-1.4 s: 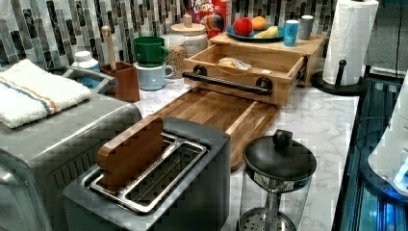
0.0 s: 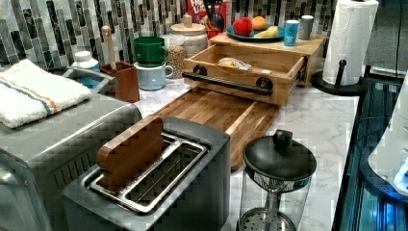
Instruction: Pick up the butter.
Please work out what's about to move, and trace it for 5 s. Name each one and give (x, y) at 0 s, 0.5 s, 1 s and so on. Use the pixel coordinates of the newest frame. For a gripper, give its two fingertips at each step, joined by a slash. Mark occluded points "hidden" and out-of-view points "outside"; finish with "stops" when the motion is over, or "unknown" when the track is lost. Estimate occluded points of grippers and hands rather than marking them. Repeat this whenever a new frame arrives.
black robot gripper: (211, 27)/(214, 21) (235, 23)/(238, 18) (258, 28)/(263, 26) (250, 40)/(268, 40) (248, 52)/(277, 53) (248, 60)/(277, 62) (249, 68)/(277, 70) (254, 72)/(277, 74) (264, 73)/(277, 75) (263, 71)/(275, 72) (263, 69)/(274, 70)

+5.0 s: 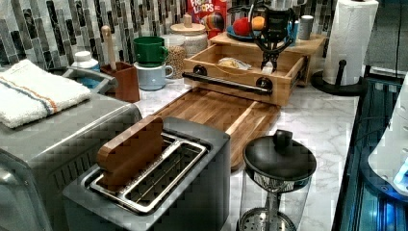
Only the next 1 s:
small white butter packet: (268, 69) (273, 60) (270, 40)
black robot gripper: (263, 69)/(274, 70) (267, 58)/(279, 58) (266, 36)/(280, 38)

